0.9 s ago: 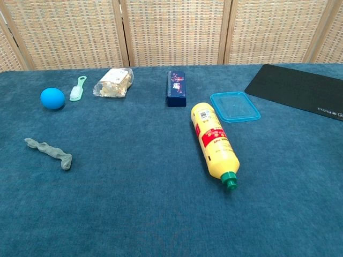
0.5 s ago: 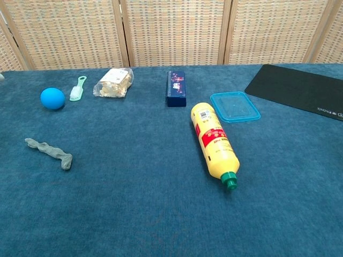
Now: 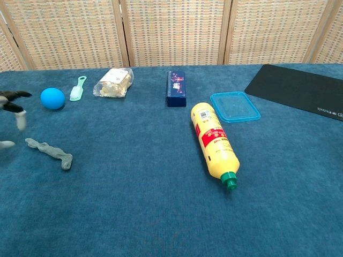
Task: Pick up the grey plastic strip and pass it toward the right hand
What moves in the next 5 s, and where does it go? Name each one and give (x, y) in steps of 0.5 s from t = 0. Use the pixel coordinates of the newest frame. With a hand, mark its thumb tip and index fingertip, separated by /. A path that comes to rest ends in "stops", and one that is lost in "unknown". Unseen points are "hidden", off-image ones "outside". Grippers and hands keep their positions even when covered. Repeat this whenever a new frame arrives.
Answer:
grey plastic strip: (52, 152) (52, 152) (54, 151) (56, 150) (59, 145) (77, 118) (150, 72) (214, 70) (228, 78) (233, 83) (232, 82)
left robot hand: (14, 143)/(22, 129) (32, 149)/(40, 138) (41, 150)/(47, 142) (43, 149)/(47, 144) (45, 144)/(47, 139) (63, 124)/(65, 118) (139, 92)/(139, 85) (198, 94)/(197, 88) (211, 101)/(209, 95) (217, 107)/(215, 101) (219, 105)/(217, 100)
right robot hand: outside outside outside outside outside outside (319, 72)/(283, 8) (279, 64)/(251, 16) (260, 70)/(240, 34) (254, 67)/(235, 36) (248, 60)/(241, 43)

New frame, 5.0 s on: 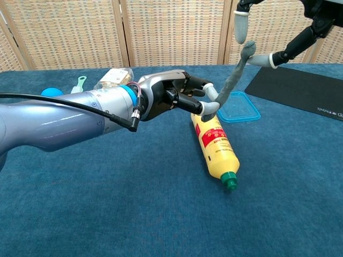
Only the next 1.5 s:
grey plastic strip: (232, 82) (230, 80) (226, 72) (222, 62)
left robot hand: (219, 105)/(217, 100) (217, 104)/(216, 98) (204, 102)/(202, 96) (185, 100)/(184, 94)
right robot hand: (248, 60)/(241, 43) (247, 56)/(243, 43) (252, 44)/(251, 33) (258, 30)/(259, 19)

